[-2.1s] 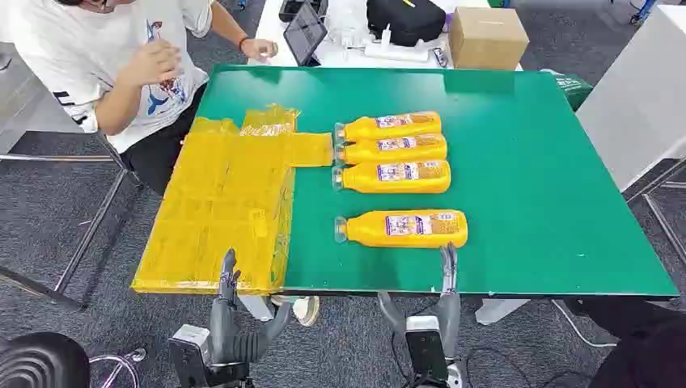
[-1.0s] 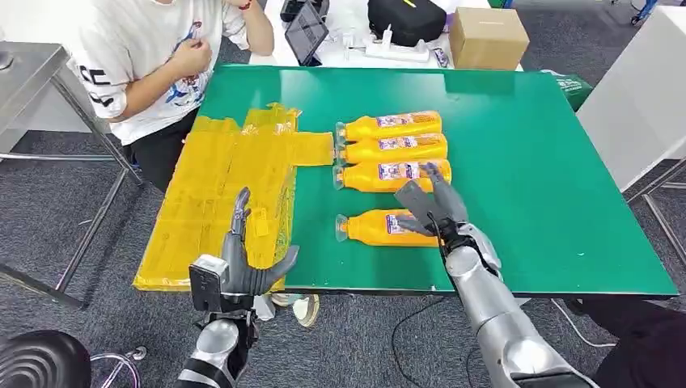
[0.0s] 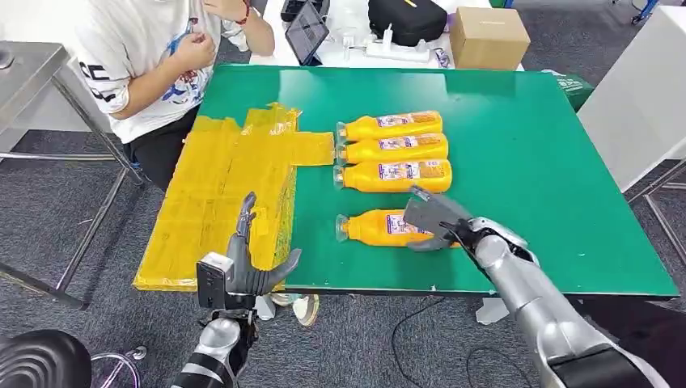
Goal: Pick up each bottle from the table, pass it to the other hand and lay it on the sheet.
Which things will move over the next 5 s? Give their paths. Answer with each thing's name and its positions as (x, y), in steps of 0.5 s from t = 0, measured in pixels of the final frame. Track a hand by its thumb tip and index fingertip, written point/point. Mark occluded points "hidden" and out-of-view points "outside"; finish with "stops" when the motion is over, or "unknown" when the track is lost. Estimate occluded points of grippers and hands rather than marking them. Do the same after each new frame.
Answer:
orange detergent bottle: (404, 228) (403, 224) (402, 219) (394, 201) (392, 168) (426, 172) (363, 205) (326, 223) (299, 238) (287, 250) (274, 262)
orange detergent bottle: (396, 177) (396, 177) (396, 177) (396, 177) (396, 177) (396, 177) (396, 177) (396, 177) (399, 179) (407, 185) (416, 191)
left robot hand: (297, 251)/(253, 193) (298, 252)/(254, 195) (299, 253)/(255, 196) (300, 254)/(257, 198) (304, 254)/(262, 196) (312, 254)/(279, 186) (319, 264)/(293, 188) (323, 266)/(295, 192) (320, 268)/(294, 200) (309, 269)/(285, 216) (297, 271)/(277, 232)
right robot hand: (408, 245)/(413, 189) (413, 244)/(416, 194) (417, 242)/(419, 200) (410, 232)/(419, 190) (396, 214)/(424, 165) (409, 221)/(454, 179) (364, 254)/(394, 205) (338, 273)/(356, 218) (319, 288)/(326, 229) (309, 296)/(310, 238) (299, 304)/(295, 247)
person's left hand with red bracelet: (209, 7)/(206, 2) (212, 8)/(208, 2) (214, 9)/(210, 2) (213, 9)/(208, 2) (215, 9)/(212, 4) (245, 16)/(257, 12) (231, 25)/(242, 25) (231, 41)/(234, 52) (258, 75)/(255, 92) (329, 133)/(319, 152) (399, 191)/(383, 211)
person's right hand: (199, 35)/(210, 40) (202, 38)/(213, 43) (204, 41)/(215, 45) (205, 41)/(216, 46) (201, 40)/(212, 45) (191, 51)/(200, 56) outside outside outside outside outside

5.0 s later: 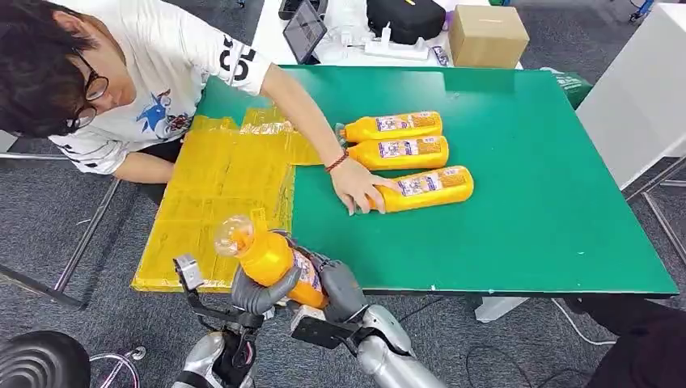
orange detergent bottle: (274, 262) (264, 234) (232, 195) (202, 186) (201, 215) (209, 225) (212, 225) (214, 226) (215, 226) (213, 226) (228, 166)
orange detergent bottle: (416, 191) (420, 224) (423, 243) stops
left robot hand: (297, 271)/(277, 232) (297, 241)/(248, 209) (264, 201)/(207, 183) (218, 203)/(223, 160) (218, 233)/(230, 196) (222, 241)/(238, 206) (210, 222)/(199, 187) (197, 203)/(160, 168) (206, 201)/(145, 159) (230, 212)/(161, 161) (238, 213)/(173, 162)
right robot hand: (299, 304)/(295, 247) (302, 291)/(313, 225) (340, 260)/(349, 195) (409, 239)/(430, 157) (452, 244)/(511, 151) (448, 242)/(502, 152) (413, 239)/(456, 165) (377, 236)/(411, 179) (379, 242)/(404, 195) (416, 254)/(429, 200) (430, 259)/(431, 201)
person's left hand with red bracelet: (399, 191)/(383, 211) (399, 215)/(386, 232) (360, 159)/(365, 174) (230, 56)/(236, 65) (255, 57)/(266, 58) (255, 61)/(270, 61) (255, 62)/(270, 62) (255, 62)/(270, 62) (247, 61)/(263, 59) (219, 146)/(218, 157) (226, 156)/(212, 172)

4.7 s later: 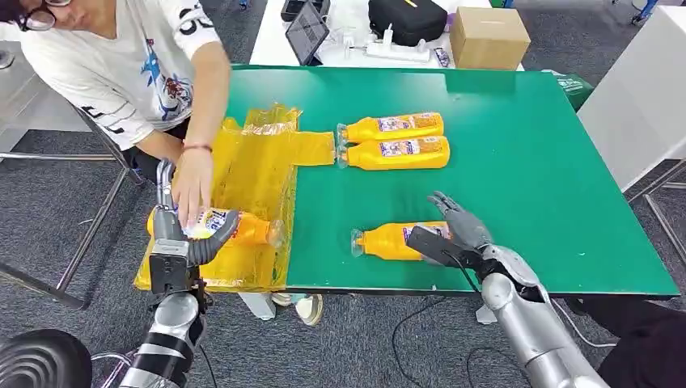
orange detergent bottle: (212, 226) (238, 126) (242, 110) stops
orange detergent bottle: (422, 240) (424, 240) (424, 233) (423, 232) (417, 226) (415, 163) (381, 171) (338, 201) (296, 230) (283, 240) (283, 245)
orange detergent bottle: (394, 153) (394, 153) (394, 153) (394, 153) (394, 153) (394, 153) (402, 177) (412, 207) (422, 236) stops
left robot hand: (235, 213)/(166, 162) (240, 212)/(178, 163) (250, 214)/(191, 162) (254, 215)/(197, 164) (256, 216)/(199, 165) (285, 237)/(243, 182) (299, 246)/(264, 185) (306, 250)/(276, 183) (314, 254)/(288, 181) (307, 258)/(294, 193) (305, 263)/(295, 210)
right robot hand: (424, 257)/(432, 197) (433, 260)/(431, 204) (458, 265)/(450, 211) (461, 264)/(455, 212) (452, 260)/(452, 214) (431, 217)/(461, 168) (398, 228)/(429, 178) (362, 255)/(387, 205) (327, 282)/(345, 233) (314, 290)/(328, 239) (308, 292)/(317, 232)
person's left hand with red bracelet: (207, 204)/(193, 225) (238, 124)/(225, 137) (238, 106)/(228, 118) (185, 43)/(166, 47) outside outside outside outside (405, 234)/(381, 254) (382, 218)/(366, 233) (293, 113)/(297, 116)

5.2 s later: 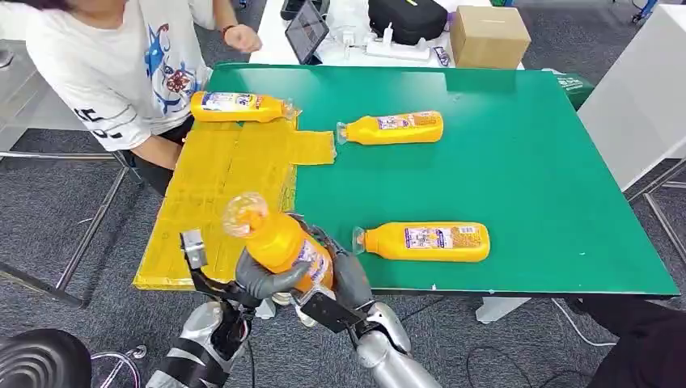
orange detergent bottle: (284, 247) (249, 208) (222, 183) (225, 209) (229, 230) (234, 231) (230, 218) (221, 170) (221, 129) stops
orange detergent bottle: (391, 128) (391, 128) (391, 128) (391, 129) (391, 131) (392, 132) (392, 132) (391, 130) (393, 131) (399, 135) (412, 177)
left robot hand: (308, 265)/(294, 215) (274, 222)/(240, 185) (247, 194)/(203, 166) (243, 224)/(230, 192) (243, 248)/(253, 210) (258, 250)/(260, 201) (245, 229)/(224, 189) (210, 206)/(158, 170) (226, 212)/(160, 165) (236, 210)/(177, 161) (239, 211)/(183, 161)
right robot hand: (307, 292)/(313, 227) (349, 264)/(360, 194) (386, 240)/(407, 168) (400, 226)/(454, 165) (406, 215)/(488, 163) (386, 213)/(469, 163) (366, 227)/(429, 171) (366, 251)/(398, 191) (407, 258)/(424, 201) (422, 260)/(432, 203) (442, 260)/(443, 203)
person's left hand with red bracelet: (244, 49)/(257, 47) (247, 53)/(260, 50) (250, 56)/(263, 51) (251, 49)/(265, 45) (238, 59)/(247, 58) (185, 143)/(171, 158) (188, 205)/(176, 224) (191, 165)/(182, 180) (249, 126)/(238, 142) (388, 131)/(373, 149) (397, 174)/(377, 190)

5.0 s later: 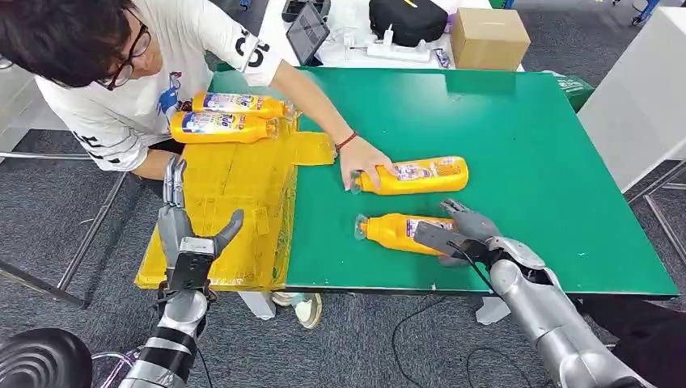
orange detergent bottle: (423, 235) (421, 225) (387, 226) (353, 227) (324, 228) (313, 233) (302, 237) (294, 238) (280, 221) (231, 187) (224, 209)
orange detergent bottle: (412, 177) (406, 178) (409, 199) (412, 220) (414, 237) stops
left robot hand: (239, 211)/(183, 161) (251, 211)/(197, 160) (273, 230)/(230, 177) (296, 248)/(263, 195) (314, 262)/(290, 209) (316, 260)/(296, 209) (317, 258)/(301, 209) (317, 254)/(303, 207) (306, 235)/(282, 195) (261, 201)/(212, 186) (237, 226)/(230, 192)
right robot hand: (442, 260)/(443, 203) (446, 255)/(447, 211) (410, 261)/(417, 213) (374, 267)/(388, 216) (343, 273)/(361, 218) (332, 279)/(345, 223) (322, 284)/(329, 227) (311, 287)/(319, 226) (303, 278)/(323, 207) (349, 250)/(360, 183) (387, 249)/(419, 158)
person's left hand with red bracelet: (397, 174)/(377, 190) (389, 174)/(370, 190) (345, 162)/(327, 177) (300, 151)/(284, 164) (257, 136)/(243, 148) (219, 110)/(210, 124) (181, 83)/(176, 100) (153, 62)/(150, 81) (140, 48)/(134, 67) (134, 58)/(132, 76) (131, 62)/(130, 82)

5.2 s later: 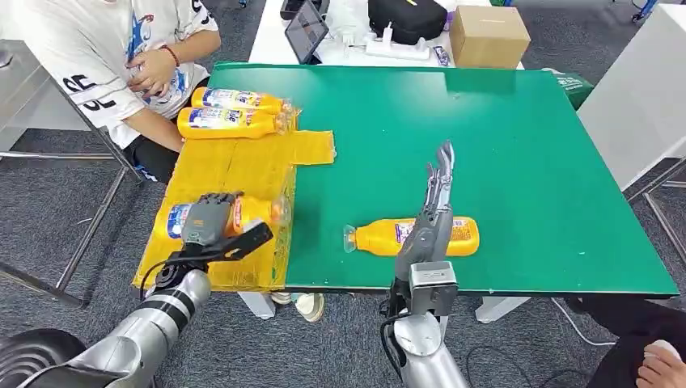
orange detergent bottle: (221, 218) (228, 223) (234, 227) (235, 227) (230, 225) (223, 164) (223, 146) stops
orange detergent bottle: (414, 237) (414, 237) (414, 237) (414, 237) (414, 237) (412, 233) (411, 225) (405, 224) (398, 224) (388, 227) (373, 236)
left robot hand: (227, 236)/(238, 195) (238, 240)/(247, 198) (253, 239)/(256, 198) (237, 217)/(212, 179) (198, 193)/(132, 156) (232, 215)/(169, 166) (250, 219)/(193, 167) (256, 218)/(201, 166) (260, 218)/(207, 166) (263, 218)/(213, 166) (265, 219)/(215, 167)
right robot hand: (402, 249)/(443, 148) (399, 242)/(433, 152) (395, 241)/(422, 154) (369, 245)/(397, 167) (345, 253)/(372, 192) (410, 251)/(426, 193) (434, 248)/(443, 193) (433, 247)/(437, 197) (428, 246)/(429, 202) (421, 248)/(419, 208) (407, 257)/(405, 215)
person's left hand with red bracelet: (130, 64)/(130, 85) (134, 66)/(133, 86) (136, 63)/(136, 79) (161, 104)/(158, 118) (213, 204)/(202, 219) (216, 164)/(206, 177) (140, 71)/(138, 86) (123, 59)/(124, 75) (126, 68)/(129, 86) (127, 76)/(131, 95) (124, 81)/(128, 98)
second person's hand: (667, 346)/(646, 350) (677, 346)/(660, 348) (683, 345)/(669, 347) outside outside outside outside outside outside outside outside

